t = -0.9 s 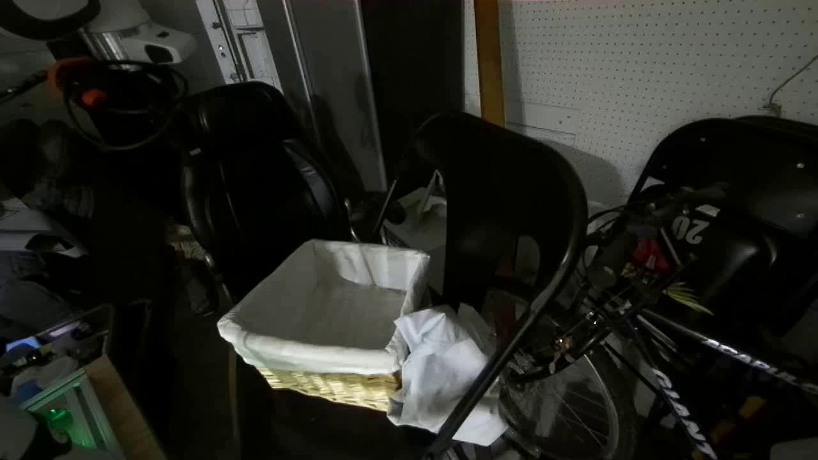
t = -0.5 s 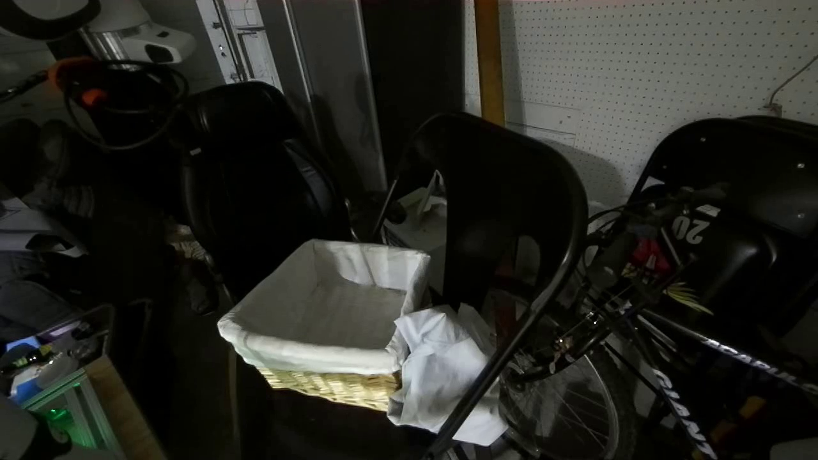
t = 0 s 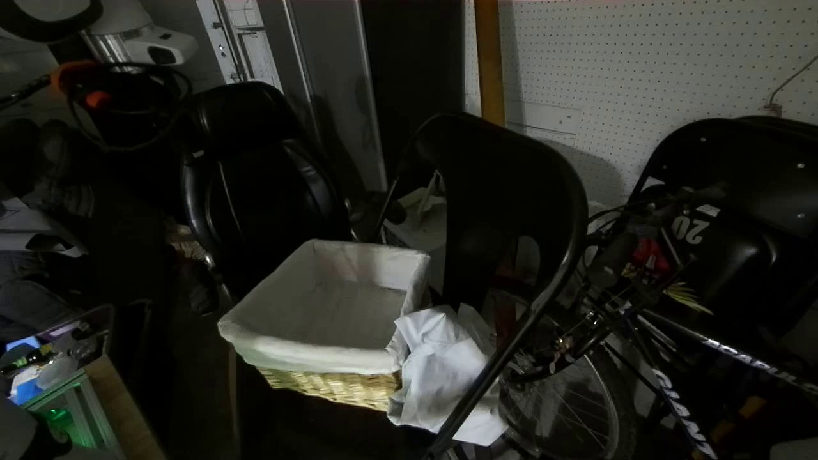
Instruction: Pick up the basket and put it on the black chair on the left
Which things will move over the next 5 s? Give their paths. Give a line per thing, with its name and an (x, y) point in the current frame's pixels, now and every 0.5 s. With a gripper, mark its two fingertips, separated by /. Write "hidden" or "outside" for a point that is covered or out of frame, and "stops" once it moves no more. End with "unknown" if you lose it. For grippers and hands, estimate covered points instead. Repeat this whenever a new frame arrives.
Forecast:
wicker basket with white liner: (329, 325) (329, 325) (329, 325) (327, 326) (322, 326) (318, 326) (296, 299) (260, 249) (236, 215) (233, 208) (259, 207)
white cloth: (442, 374) (442, 374) (442, 374) (442, 374) (440, 374) (439, 373) (432, 374) (420, 377) (413, 378) stops
gripper: (206, 166)/(186, 151) (248, 197)/(221, 188) (294, 234)/(263, 226) (304, 268)/(272, 262) (301, 291)/(276, 286) (292, 295)/(284, 293) (278, 265)/(272, 265) (226, 234)/(220, 236) (190, 206)/(184, 209) (192, 207)/(185, 210) (206, 201)/(201, 204)

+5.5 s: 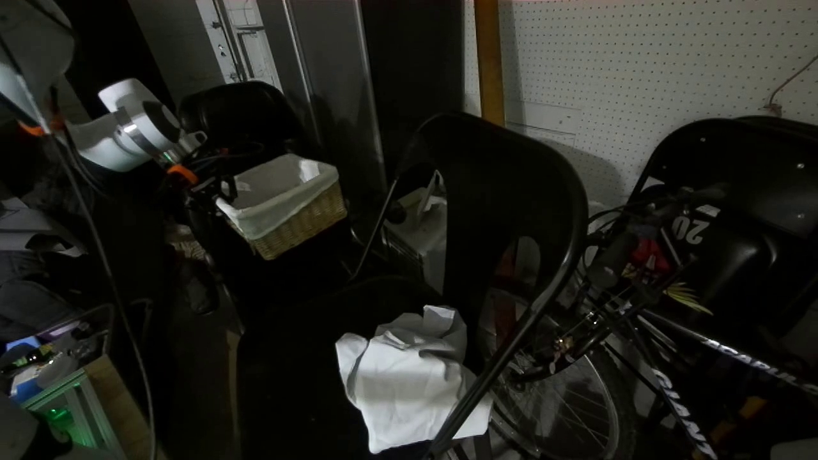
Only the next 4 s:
wicker basket with white liner: (284, 206) (293, 226) (297, 240) (301, 252) (300, 267) (297, 277) stops
gripper: (237, 214)/(232, 217) (253, 235)/(249, 239) (259, 253)/(255, 256) (264, 261)/(260, 264) (269, 264)/(260, 271) (271, 240)/(252, 256) (273, 207)/(249, 223) (266, 203)/(237, 214) (257, 207)/(220, 214)

